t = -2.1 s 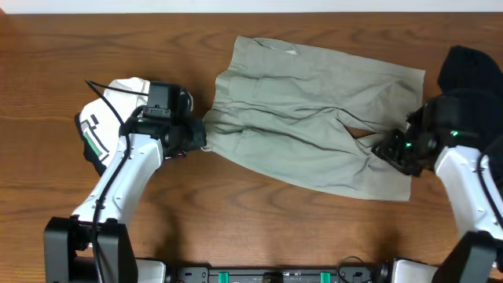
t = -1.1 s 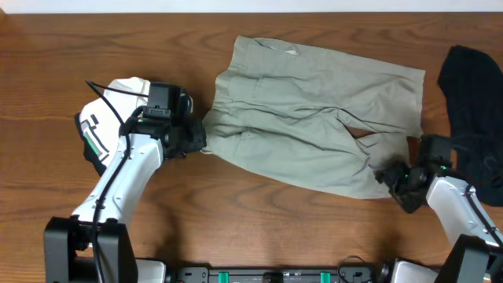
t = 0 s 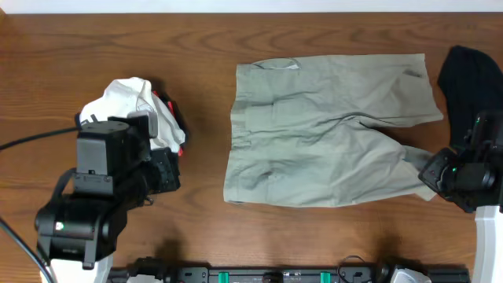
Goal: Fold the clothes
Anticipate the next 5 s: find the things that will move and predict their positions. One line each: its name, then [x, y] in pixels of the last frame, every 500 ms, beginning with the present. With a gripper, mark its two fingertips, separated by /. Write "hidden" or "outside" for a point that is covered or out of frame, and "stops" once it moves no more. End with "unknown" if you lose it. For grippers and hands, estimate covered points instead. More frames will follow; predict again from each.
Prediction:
khaki shorts: [321, 130] [320, 131] [320, 135] [319, 140] [317, 136] [315, 121] [303, 112] [301, 110] [302, 110] [302, 111] [309, 113]
robot's left gripper: [174, 156]/[177, 156] [210, 186]/[228, 186] [223, 201]/[240, 200] [234, 199]/[234, 199] [218, 190]/[220, 190] [205, 114]/[206, 114] [204, 81]/[205, 80] [209, 68]/[210, 68] [190, 86]/[204, 76] [215, 96]/[222, 96] [225, 114]/[234, 114]
robot's right gripper: [434, 178]/[434, 178] [436, 179]/[436, 179] [436, 178]/[436, 178] [437, 176]/[437, 176] [440, 182]/[440, 182] [421, 128]/[421, 128] [399, 97]/[399, 97] [390, 96]/[390, 96] [383, 100]/[392, 108] [360, 104]/[360, 104] [330, 100]/[331, 100]

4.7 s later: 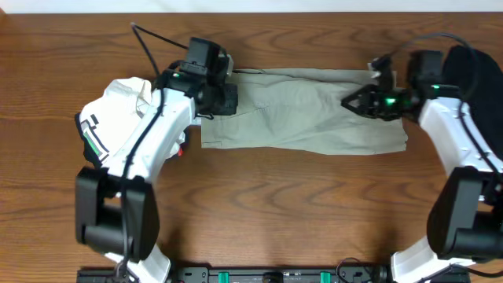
khaki shorts: [303, 111] [313, 114] [327, 118] [344, 122] [347, 123] [349, 125] [322, 130] [298, 136] [303, 138] [311, 138] [327, 138]
robot's left gripper: [227, 103]/[233, 103] [224, 118]/[233, 118] [217, 101]/[234, 102] [223, 117]/[251, 112] [242, 116]/[270, 110] [268, 121]/[271, 120] [231, 112]/[232, 112] [256, 109]/[257, 110] [261, 104]/[262, 104] [219, 103]/[248, 109] [213, 132]/[246, 132]
robot's right gripper: [342, 102]/[342, 102] [337, 108]/[339, 109] [401, 118]/[406, 122] [348, 112]/[353, 114] [338, 132]/[340, 133] [333, 137]/[335, 137] [351, 136]/[351, 136] [304, 139]/[304, 139] [303, 144]/[303, 144] [339, 143]/[339, 143] [363, 141]/[363, 141]

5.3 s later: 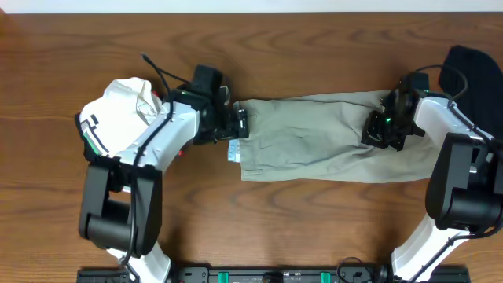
khaki shorts: [336, 138] [336, 138] [343, 141] [310, 138] [296, 126] [286, 126] [287, 124] [288, 123] [264, 125] [255, 99] [288, 94]
robot's left gripper: [217, 137]/[250, 132] [250, 148]/[278, 142] [274, 157]/[275, 157] [238, 120]/[240, 121] [238, 117]/[240, 118] [198, 124]/[200, 124] [216, 97]/[218, 97] [238, 119]/[240, 119] [200, 118]/[202, 119] [202, 76]/[204, 75] [236, 92]/[239, 93]
robot's right gripper: [364, 141]/[364, 141] [364, 141]/[364, 141] [364, 141]/[364, 141] [379, 122]/[379, 122] [380, 116]/[380, 116] [369, 116]/[369, 116] stops

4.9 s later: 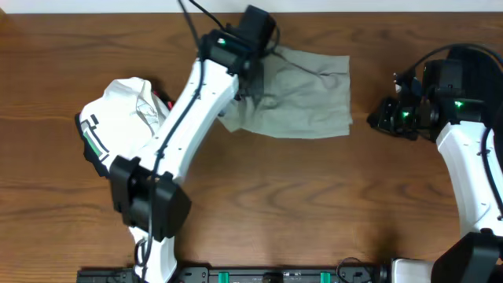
khaki shorts: [288, 93] [288, 99] [283, 105] [248, 122] [257, 136] [286, 147] [287, 147] [293, 145] [298, 142] [273, 141] [257, 150]
robot's left gripper: [236, 85]/[239, 85] [233, 96]/[236, 96] [228, 103]/[231, 103] [195, 88]/[201, 87] [222, 88]/[230, 89] [254, 103]/[262, 104] [254, 103]/[261, 104] [251, 101]/[259, 102] [250, 102]/[258, 103] [236, 87]/[244, 88] [246, 97]/[254, 98]
robot's right gripper: [368, 119]/[368, 119] [334, 99]/[334, 99] [327, 122]/[327, 122] [284, 168]/[284, 168] [285, 156]/[285, 156] [344, 139]/[344, 139] [322, 151]/[322, 151] [322, 143]/[322, 143] [351, 136]/[351, 136] [307, 136]/[307, 136] [282, 153]/[282, 153]

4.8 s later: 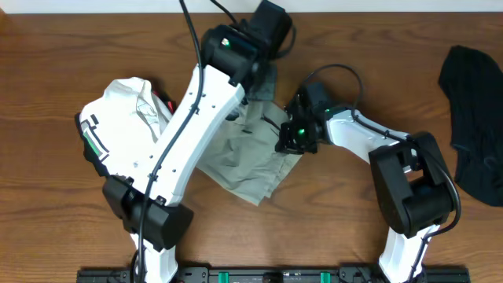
khaki shorts: [249, 148] [270, 153] [276, 153] [280, 153] [278, 152] [277, 151] [277, 151] [277, 151] [277, 152] [281, 155] [296, 157]
robot's left gripper: [245, 86]/[253, 88] [246, 110]/[253, 111] [273, 123]/[282, 124] [279, 147]/[302, 150] [309, 162]/[335, 169] [277, 134]/[290, 138] [225, 116]/[236, 116] [232, 144]/[240, 145] [232, 143]/[241, 144] [229, 151]/[237, 152] [229, 151]/[238, 152]
robot's right gripper: [277, 150]/[277, 150] [318, 138]/[319, 139] [341, 135]/[341, 135] [377, 130]/[378, 131] [376, 130]/[378, 131] [348, 111]/[348, 111] [280, 119]/[280, 119] [282, 122]/[288, 121] [341, 155]/[341, 155] [310, 126]/[316, 124] [304, 160]/[304, 160]

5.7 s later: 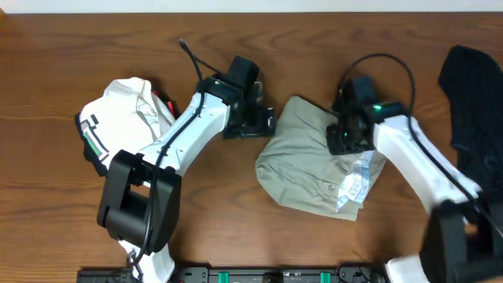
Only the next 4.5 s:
khaki shorts: [317, 159] [329, 166] [335, 171] [228, 85] [134, 112] [132, 117] stops
robot's left gripper: [248, 133]/[278, 131] [278, 159]/[308, 157] [301, 169]/[302, 169] [200, 91]/[200, 90] [89, 127]/[95, 120] [56, 156]/[84, 123] [159, 123]/[185, 130] [170, 133]/[215, 161] [142, 137]/[194, 158] [142, 137]/[194, 158]
robot's right gripper: [335, 145]/[339, 145] [344, 130]/[354, 130] [345, 131]/[355, 131] [347, 132]/[358, 132] [348, 130]/[357, 131] [347, 132]/[358, 132] [344, 119]/[361, 120] [344, 134]/[386, 123] [349, 150]/[391, 137] [355, 170]/[400, 155]

